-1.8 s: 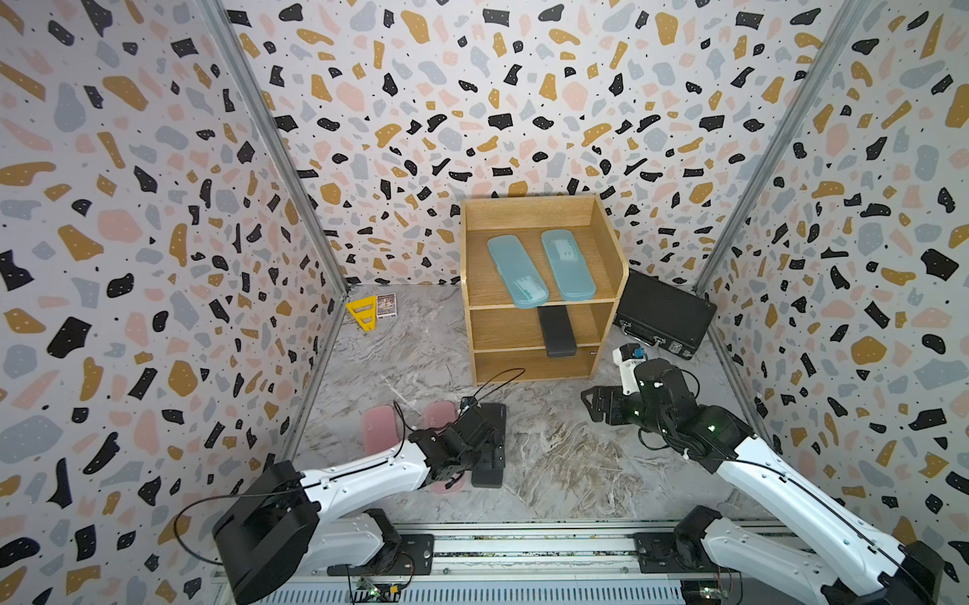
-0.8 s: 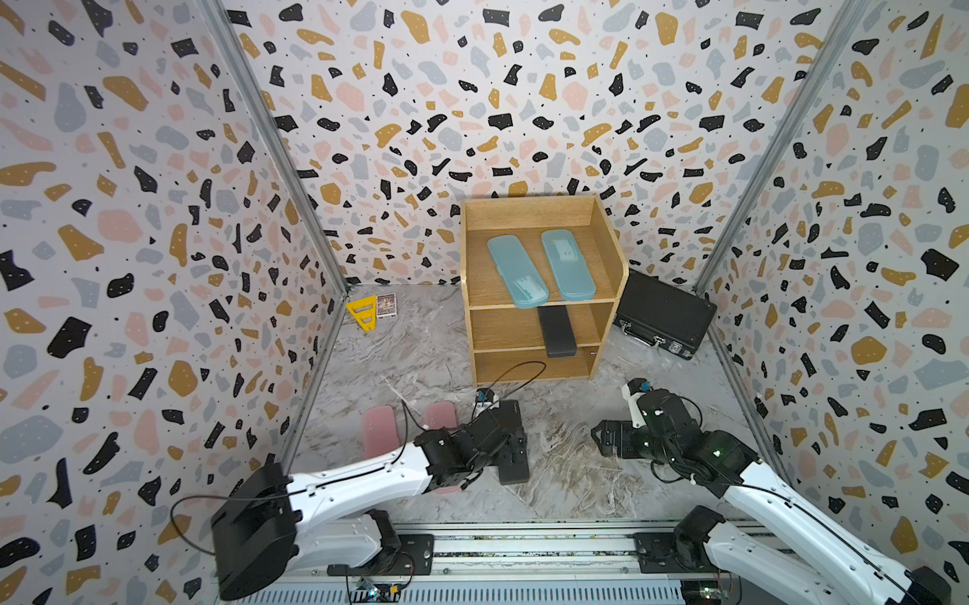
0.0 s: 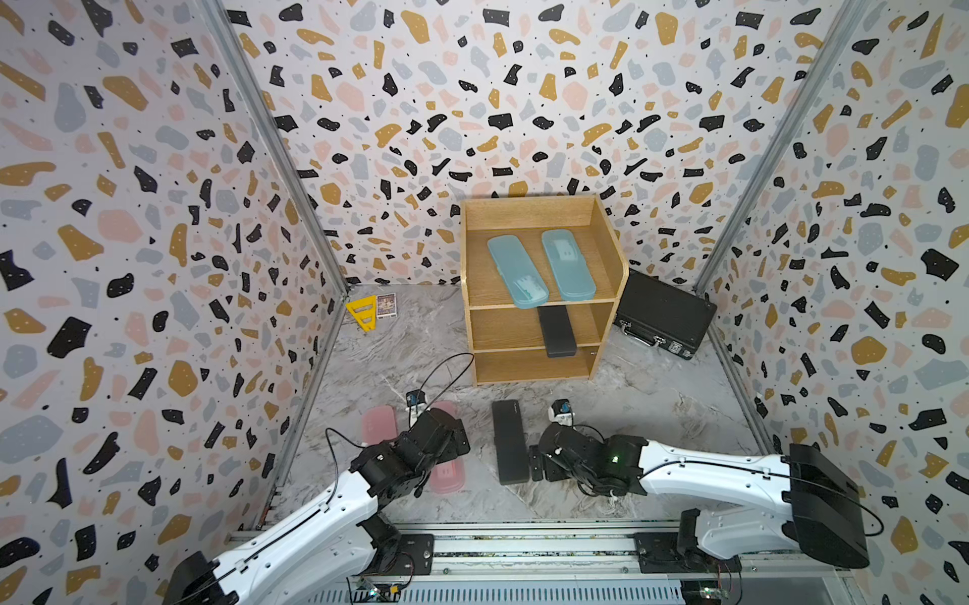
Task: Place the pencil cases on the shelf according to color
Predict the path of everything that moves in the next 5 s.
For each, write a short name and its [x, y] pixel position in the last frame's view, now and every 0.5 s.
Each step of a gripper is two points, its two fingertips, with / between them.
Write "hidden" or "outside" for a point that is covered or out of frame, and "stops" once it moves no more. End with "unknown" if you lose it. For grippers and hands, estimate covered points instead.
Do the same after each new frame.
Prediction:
black pencil case: [510, 442] [510, 442] [510, 442] [510, 442] [511, 441] [513, 440] [528, 434] [539, 423] [540, 416] [537, 405] [532, 378]
robot's right gripper: [527, 456]/[565, 452] [501, 467]/[539, 459] [490, 478]/[529, 468] [492, 480]/[531, 471] [493, 477]/[531, 469] [504, 474]/[531, 468] [523, 470]/[550, 463] [537, 463]/[565, 454] [539, 457]/[567, 447] [535, 448]/[563, 436] [529, 415]/[558, 407]

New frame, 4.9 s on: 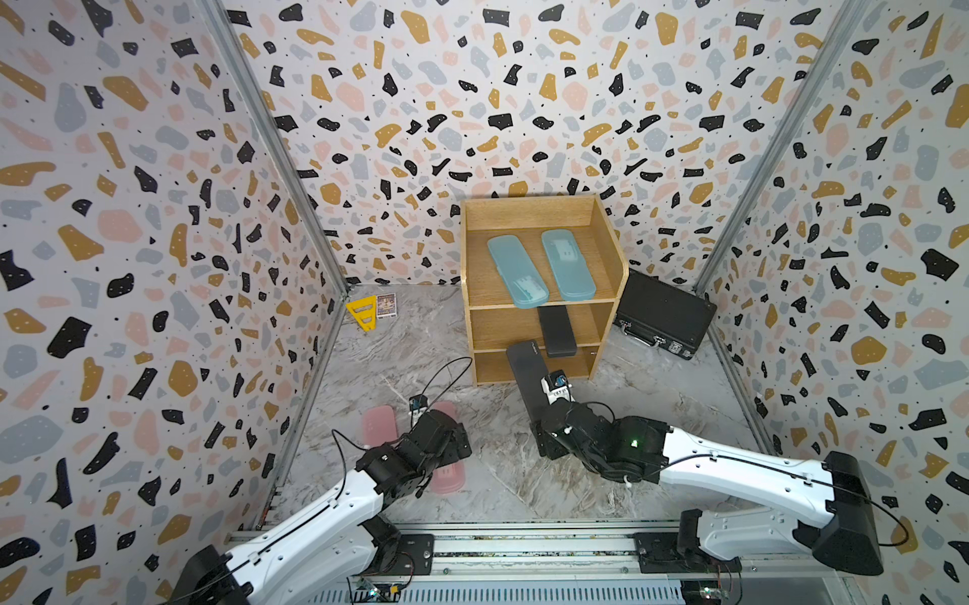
black pencil case: [535, 384] [521, 354] [511, 335] [509, 331] [510, 331] [510, 331] [510, 329] [506, 320] stops
pink pencil case with label: [444, 446] [444, 446] [444, 446] [444, 446] [444, 446] [444, 446] [444, 446] [444, 446] [445, 446] [456, 443] [485, 430]
robot's left gripper: [427, 446]/[465, 434] [431, 446]/[469, 433] [436, 446]/[474, 434] [437, 446]/[475, 435] [438, 445]/[476, 434] [436, 445]/[474, 435] [435, 447]/[473, 435] [433, 450]/[471, 439] [428, 455]/[467, 445] [439, 457]/[478, 451] [487, 445]/[526, 443]
robot's right gripper: [532, 424]/[560, 415] [516, 386]/[544, 381] [503, 364]/[530, 360] [499, 362]/[532, 358] [515, 362]/[549, 357] [530, 385]/[540, 384] [520, 364]/[527, 365] [513, 356]/[522, 357] [544, 386]/[570, 386] [573, 431]/[605, 428] [574, 438]/[609, 432]

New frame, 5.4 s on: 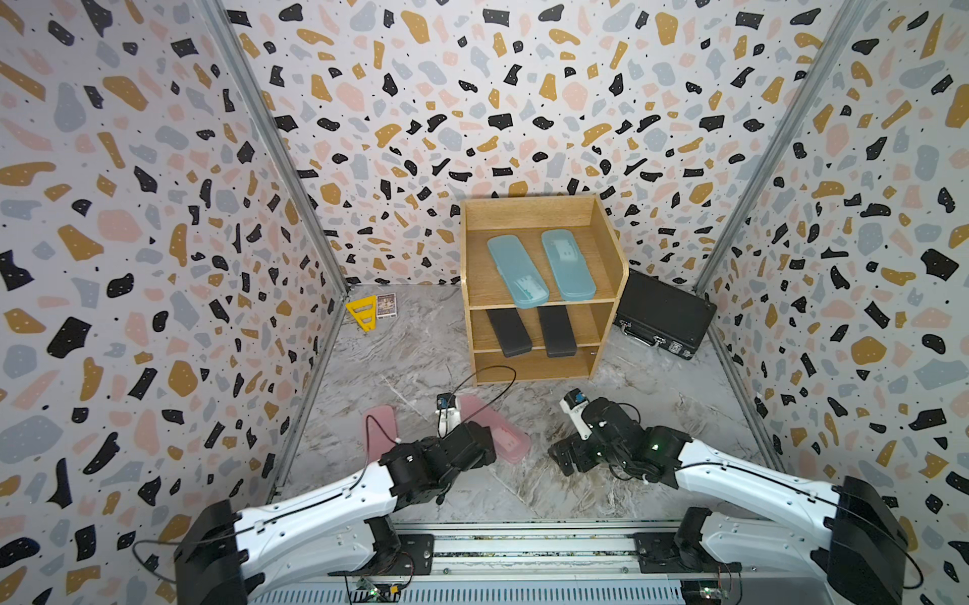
pink pencil case with label: [492, 427] [490, 427] [488, 429] [485, 431] [486, 428] [518, 431] [555, 414] [562, 381] [562, 369] stops
robot's left gripper: [448, 441]/[489, 434] [406, 450]/[446, 435] [397, 454]/[437, 436] [391, 450]/[431, 430] [392, 450]/[431, 429] [394, 449]/[433, 429] [400, 448]/[438, 428] [403, 447]/[440, 427] [405, 447]/[443, 428] [405, 447]/[443, 428] [387, 425]/[425, 403]
robot's right gripper: [547, 452]/[578, 436] [509, 456]/[536, 427] [498, 459]/[522, 429] [499, 470]/[524, 441] [501, 459]/[521, 441] [534, 466]/[556, 448] [562, 451]/[588, 439] [561, 418]/[588, 414] [554, 397]/[582, 397] [554, 397]/[587, 398] [572, 423]/[582, 423]

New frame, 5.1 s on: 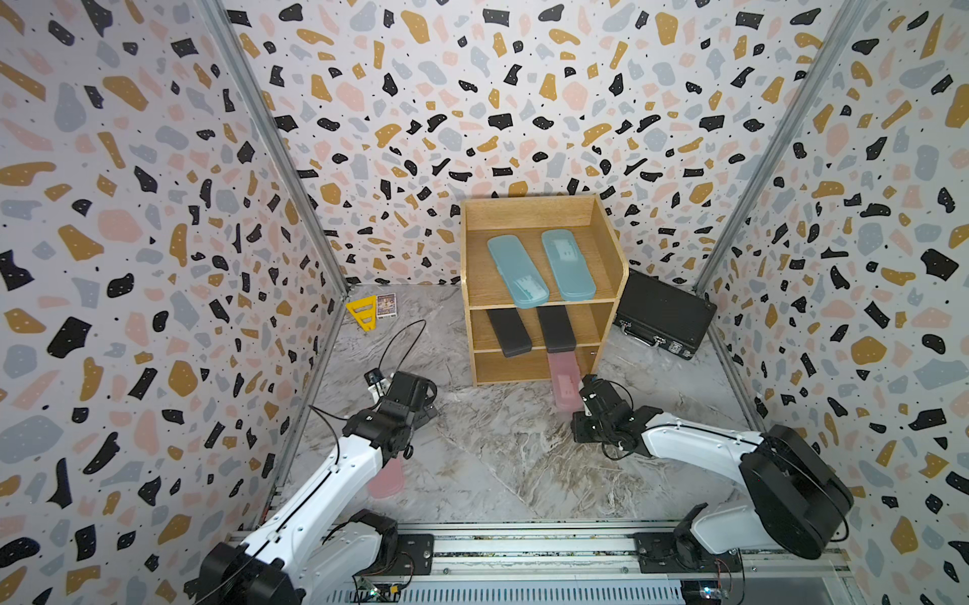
plain pink pencil case: [383, 451] [383, 451] [383, 451] [397, 447] [398, 446] [398, 446] [398, 446] [400, 445] [414, 438] [419, 433] [420, 431]
robot's left gripper: [383, 426]/[420, 402] [374, 430]/[410, 405] [376, 452]/[412, 427] [402, 448]/[438, 425] [403, 413]/[443, 392] [338, 423]/[383, 396] [319, 417]/[363, 386] [325, 417]/[369, 387] [334, 422]/[376, 392] stops
robot's right gripper: [570, 424]/[579, 424] [561, 400]/[569, 401] [561, 399]/[578, 400] [580, 410]/[606, 407] [556, 435]/[589, 426] [444, 455]/[481, 440] [390, 483]/[429, 464] [381, 480]/[420, 461] [422, 468]/[459, 452] [426, 465]/[458, 440] [423, 462]/[447, 439]

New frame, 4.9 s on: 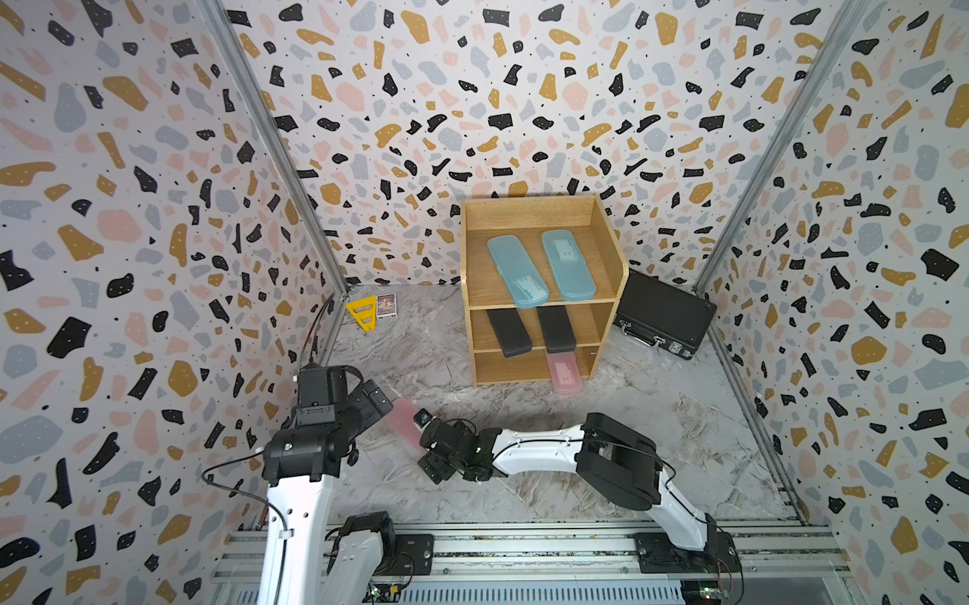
plain pink pencil case: [416, 431] [441, 434] [506, 437] [532, 425] [527, 404] [511, 373] [513, 371] [515, 373] [512, 366] stops
robot's left gripper: [338, 425]/[379, 395] [343, 423]/[383, 393] [355, 421]/[393, 392] [376, 415]/[415, 391] [379, 414]/[417, 390] [382, 414]/[420, 391] [383, 413]/[421, 392] [380, 413]/[419, 391] [378, 415]/[417, 393] [371, 420]/[409, 398] [357, 411]/[399, 392]
robot's right gripper: [422, 463]/[448, 438] [448, 461]/[472, 441] [511, 469]/[536, 452] [536, 456]/[563, 443] [526, 430]/[554, 421] [503, 397]/[529, 392] [504, 397]/[537, 391] [528, 414]/[557, 409] [521, 415]/[531, 414] [513, 401]/[527, 399] [529, 415]/[564, 408]

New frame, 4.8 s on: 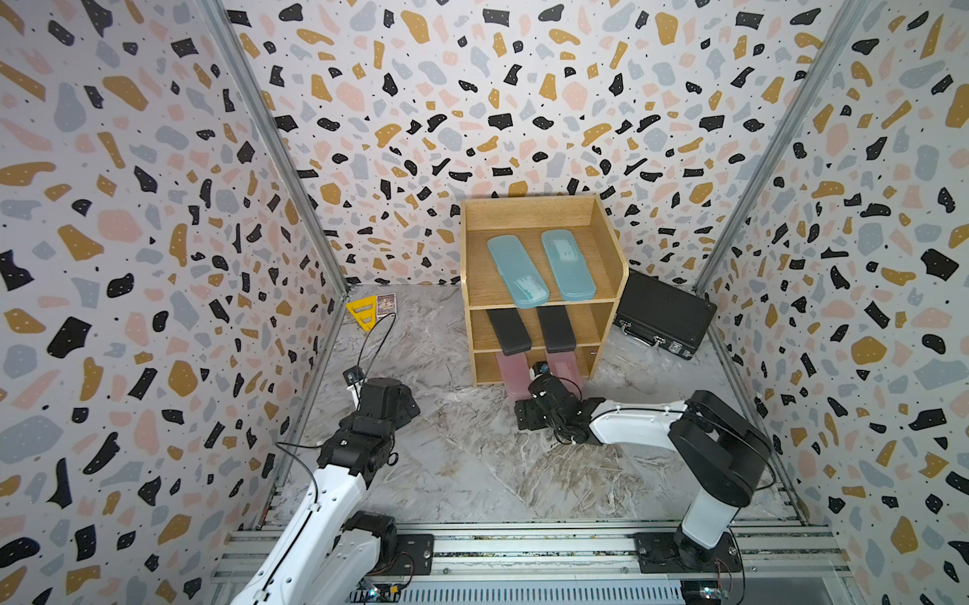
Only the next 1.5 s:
robot's left gripper: [363, 417]/[403, 394] [361, 406]/[403, 394] [379, 379]/[419, 376] [381, 381]/[420, 378]
robot's right gripper: [513, 407]/[543, 403] [581, 417]/[621, 413] [660, 389]/[703, 399] [652, 377]/[692, 384]

